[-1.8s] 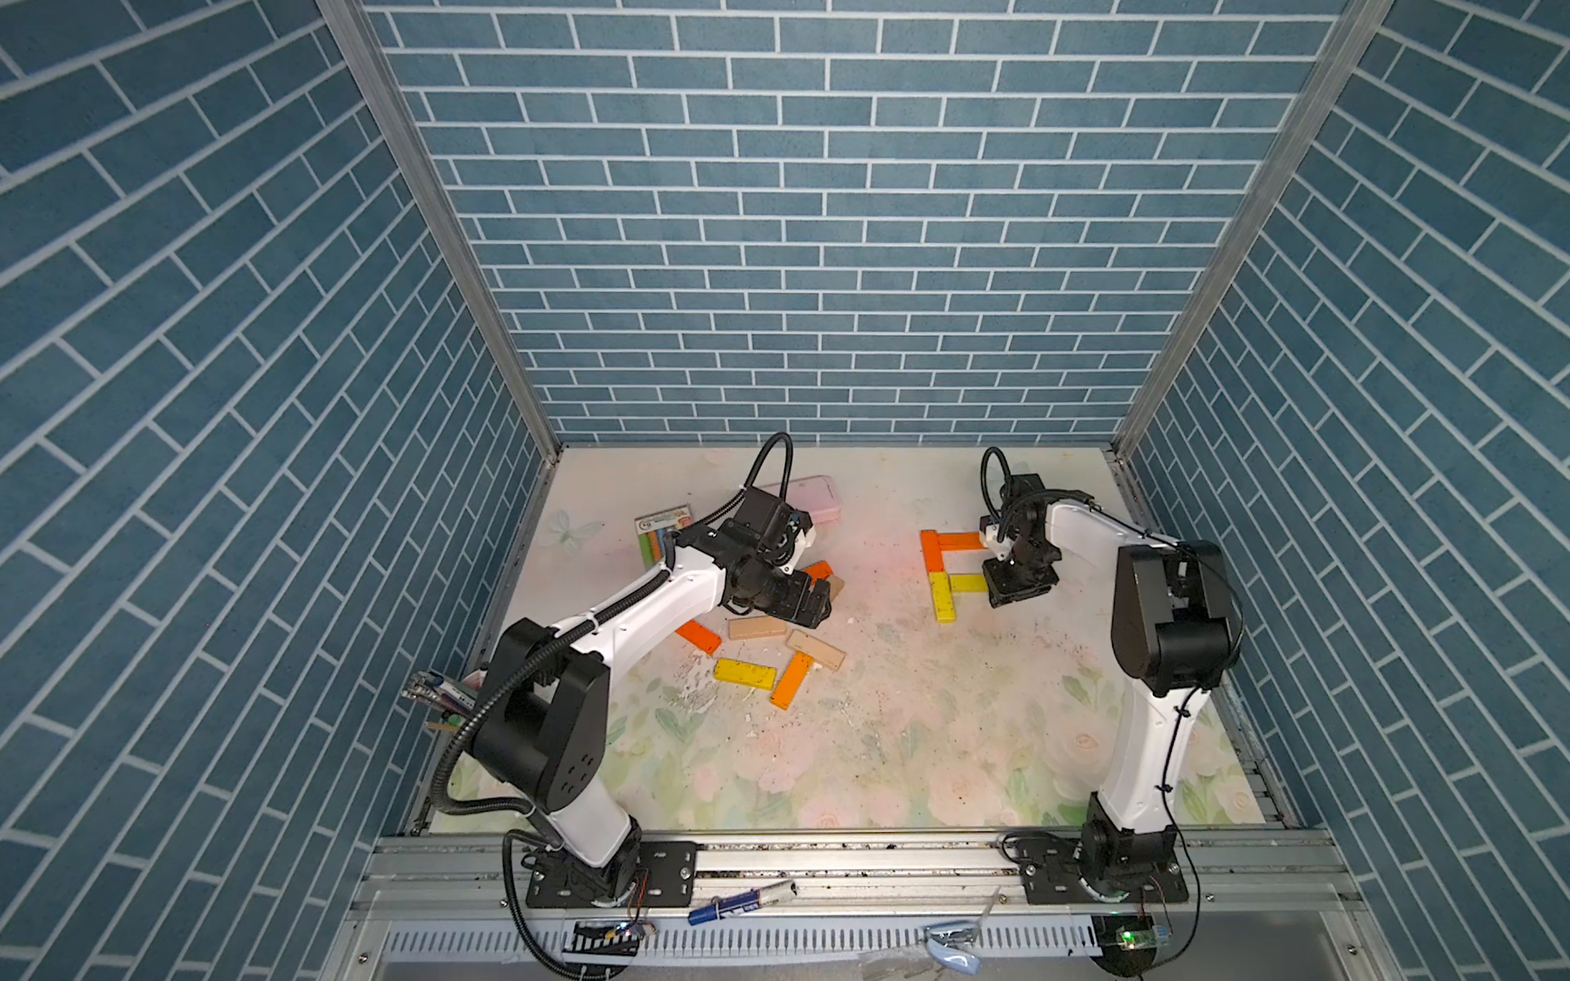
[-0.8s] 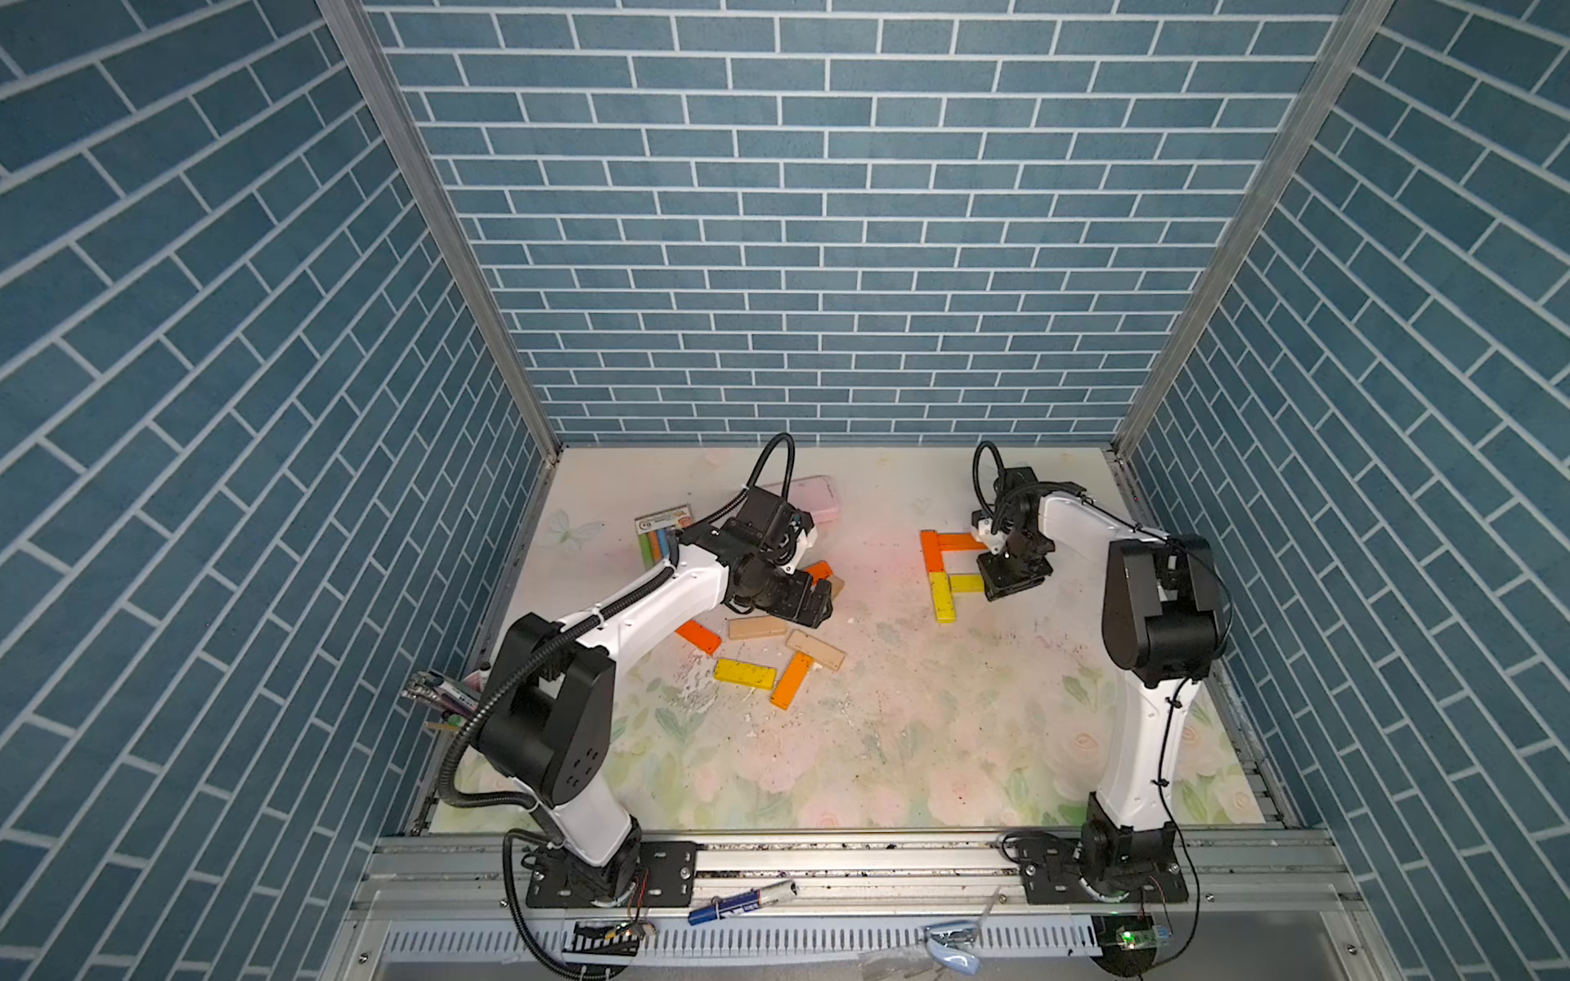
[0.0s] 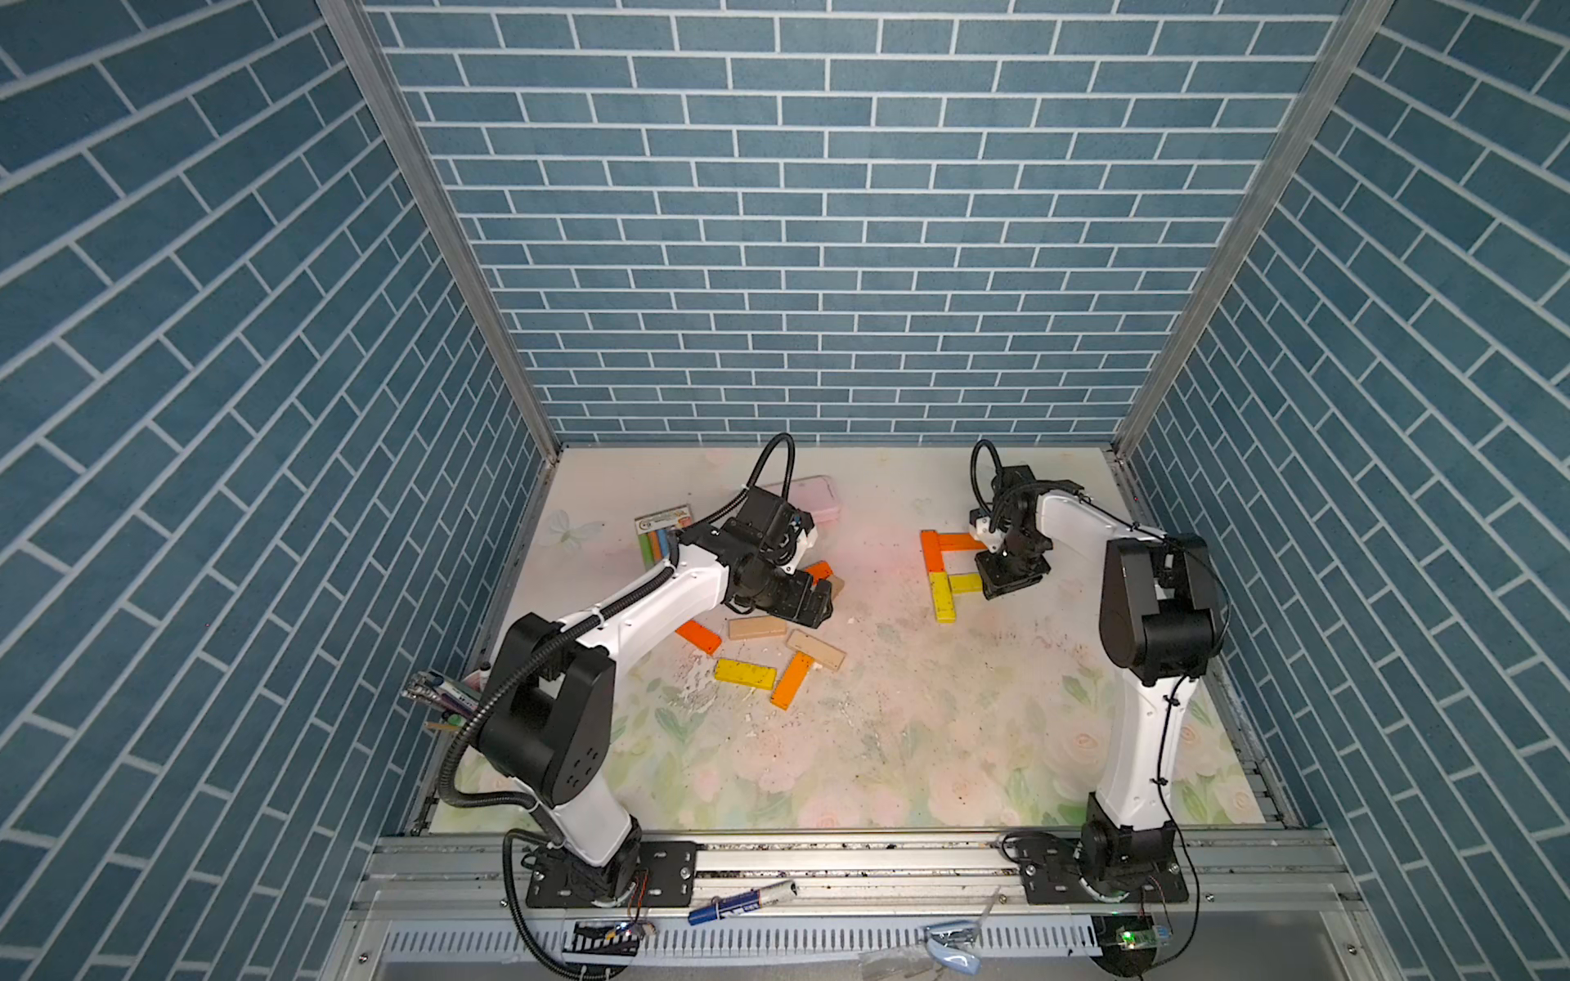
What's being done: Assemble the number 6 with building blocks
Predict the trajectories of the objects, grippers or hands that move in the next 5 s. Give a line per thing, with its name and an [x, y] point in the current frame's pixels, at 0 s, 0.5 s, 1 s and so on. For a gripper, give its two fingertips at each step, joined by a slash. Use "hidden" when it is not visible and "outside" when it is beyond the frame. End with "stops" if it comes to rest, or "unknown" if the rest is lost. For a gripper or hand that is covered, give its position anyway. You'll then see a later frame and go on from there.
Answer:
robot's right gripper: [984, 596]/[1003, 590] [982, 594]/[1000, 588] [976, 587]/[994, 582] [980, 578]/[1001, 575] [916, 576]/[923, 575] [902, 587]/[910, 586] [901, 592]/[919, 589] [902, 593]/[923, 589] [901, 590]/[924, 585] [906, 574]/[931, 570] [929, 608]/[955, 605]

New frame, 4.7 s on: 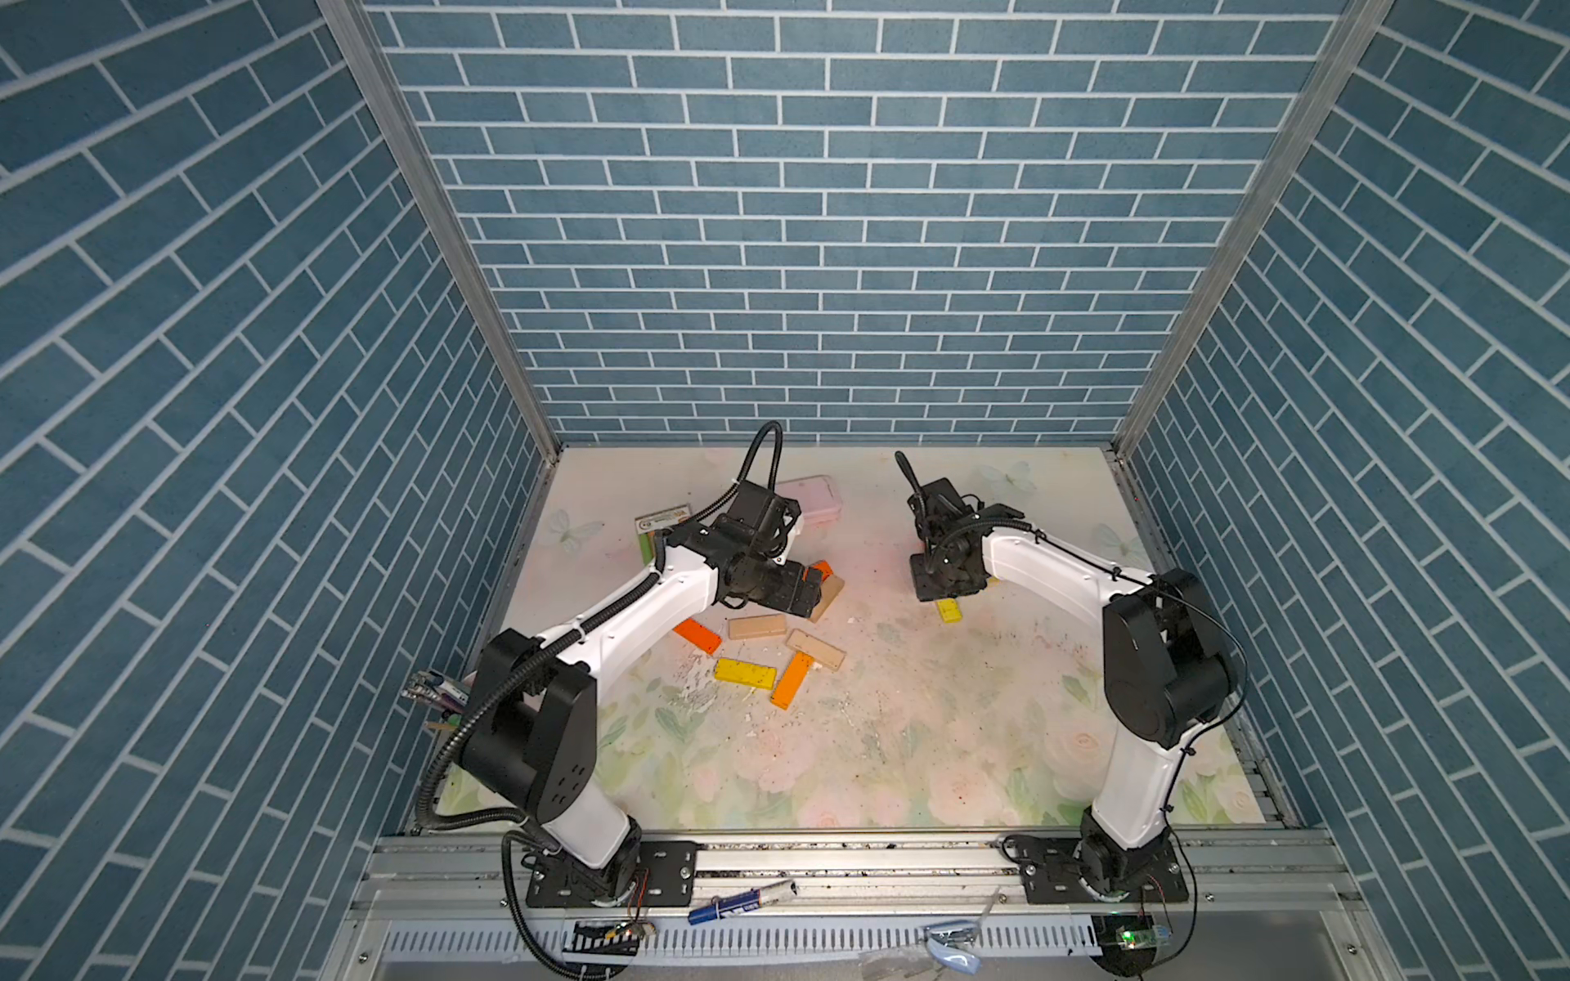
robot's right gripper: [921, 590]/[946, 586] [931, 611]/[956, 607] [936, 611]/[963, 609] [937, 611]/[957, 610] [936, 610]/[955, 608] [926, 564]/[957, 562] [967, 574]/[998, 578] [979, 545]/[1010, 549] [978, 553]/[1015, 550] [972, 545]/[1008, 541] [966, 558]/[1001, 554]

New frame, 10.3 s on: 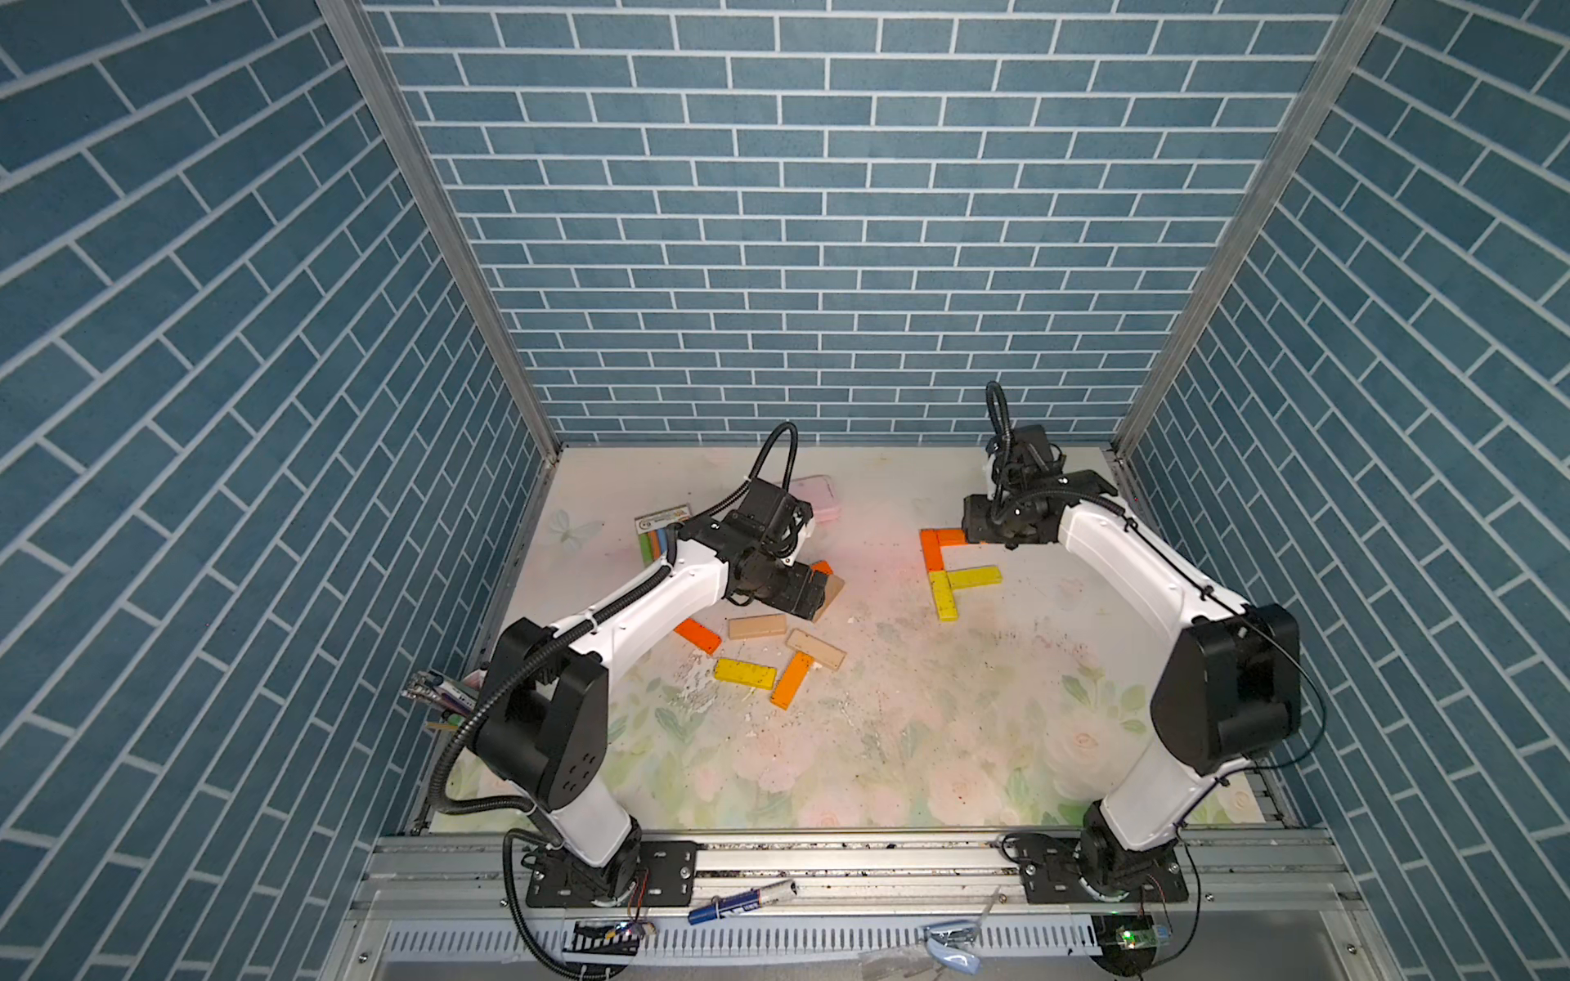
natural wood block: [817, 647] [817, 647] [817, 647] [817, 647] [825, 643] [856, 625] hidden hidden [1001, 628] stops
robot's left gripper: [772, 585]/[822, 602] [746, 574]/[796, 585] [678, 564]/[729, 555] [680, 562]/[731, 551] [683, 562]/[734, 551] [686, 563]/[736, 552] [698, 565]/[746, 553] [712, 567]/[761, 559] stops
robot's right gripper: [962, 527]/[994, 528] [876, 585]/[907, 585] [833, 626]/[860, 610] [825, 663]/[846, 640] [819, 668]/[831, 654] [858, 635]/[869, 624] [997, 644]/[1013, 642] [1003, 649]/[1019, 649] [995, 644]/[1010, 645] stops

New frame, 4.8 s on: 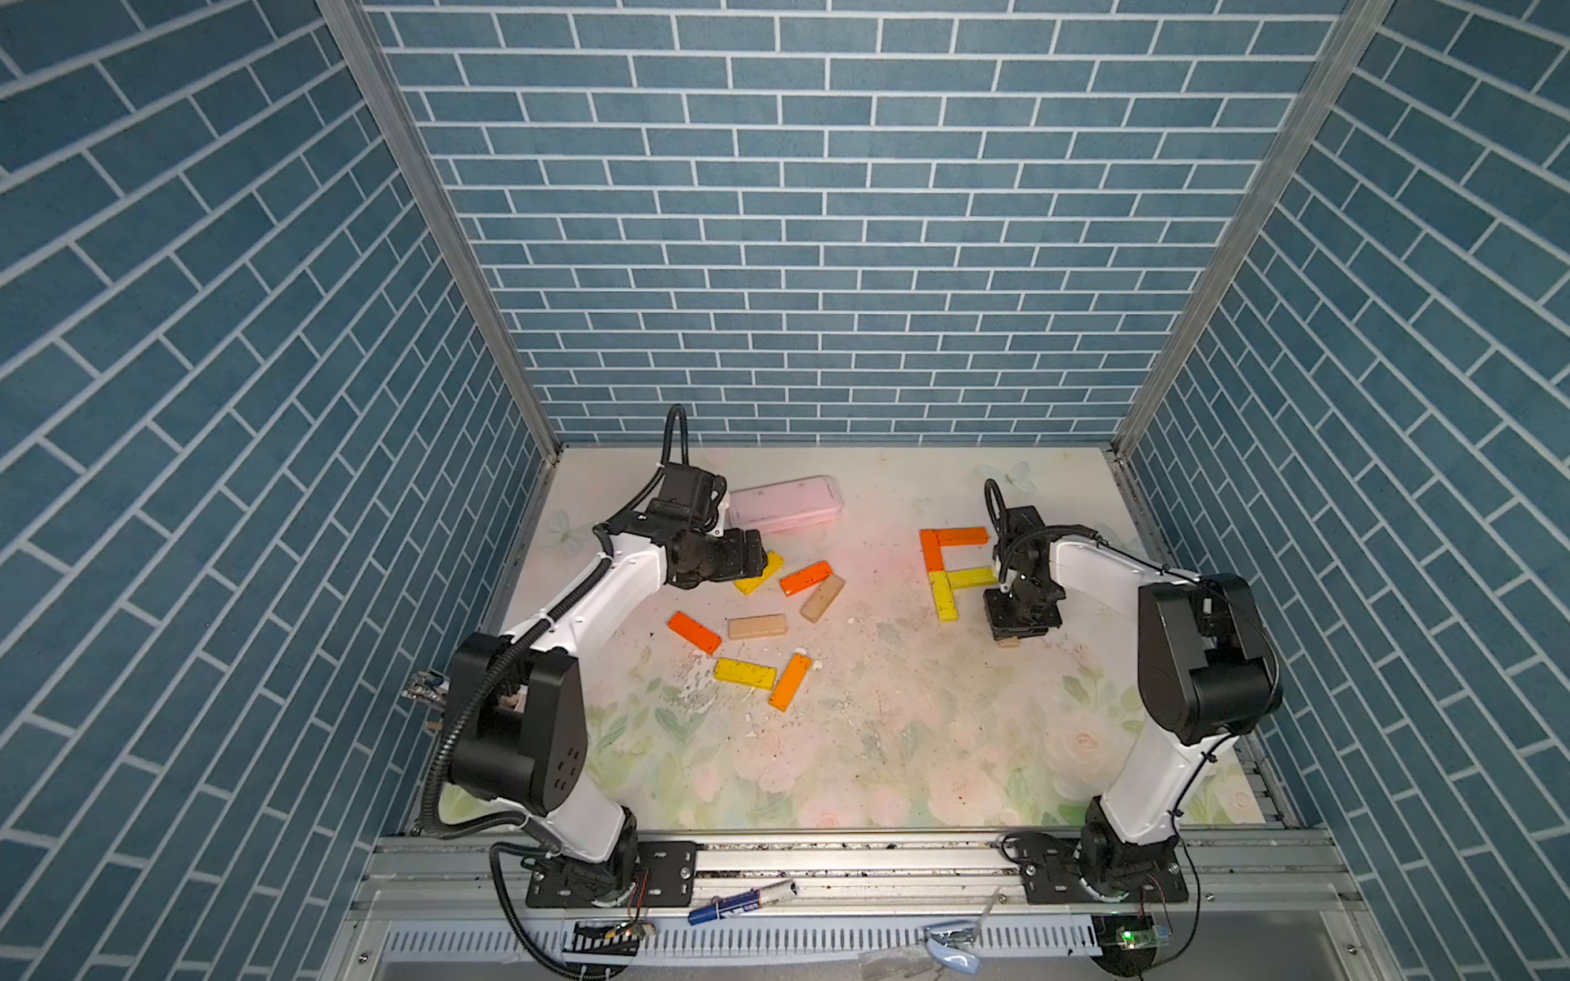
robot's right gripper: [1000, 637]/[1015, 636] [996, 636]/[1023, 634] [1000, 616]/[1023, 615] [997, 614]/[1019, 613] [994, 612]/[1021, 611] stops

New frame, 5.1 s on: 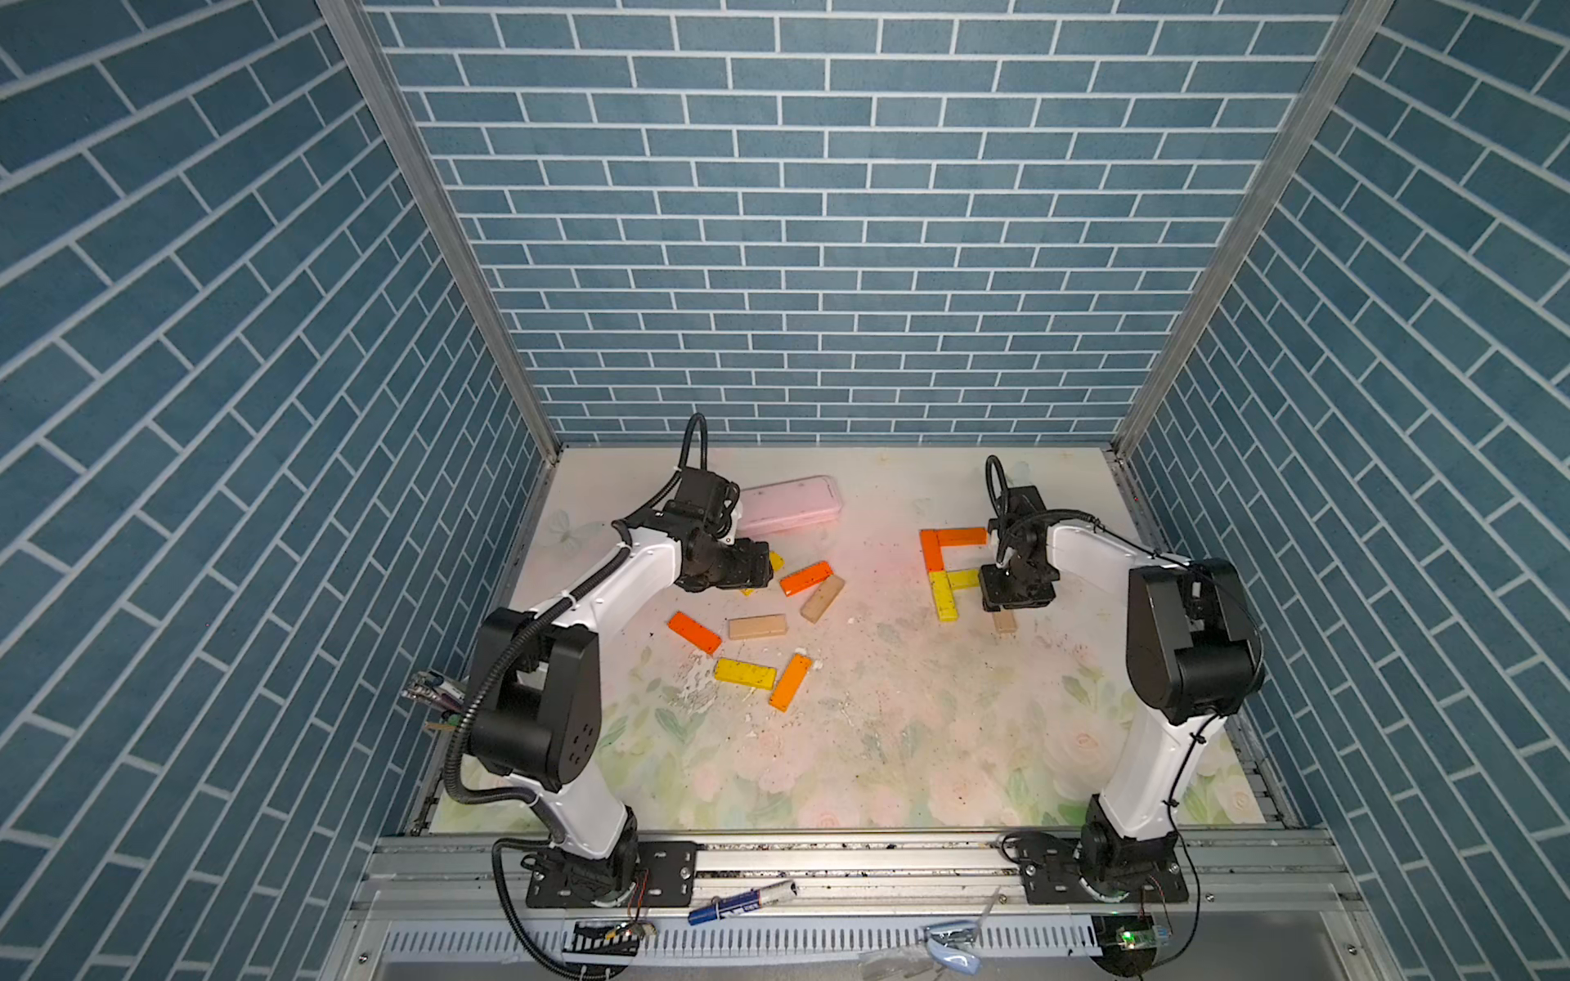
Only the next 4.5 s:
natural wood block: [822, 598] [822, 598] [822, 598] hidden [827, 601] hidden [915, 662] hidden [947, 667] [947, 667]
robot's left gripper: [724, 578]/[772, 574] [743, 584]/[791, 592] [789, 604]/[826, 620] [809, 595]/[839, 609] [810, 601]/[836, 613] [816, 611]/[831, 619] [904, 660]/[916, 675] [938, 666]/[950, 681] [904, 608]/[937, 642] [763, 565]/[819, 589]
robot's right gripper: [986, 606]/[1014, 604] [1015, 559]/[1050, 561] [1012, 604]/[1043, 609] [1010, 599]/[1040, 605] [1011, 604]/[1041, 610] [1041, 563]/[1071, 571] [1094, 534]/[1127, 548] [1111, 544]/[1145, 560] [1096, 509]/[1151, 524] [972, 616]/[1019, 615]

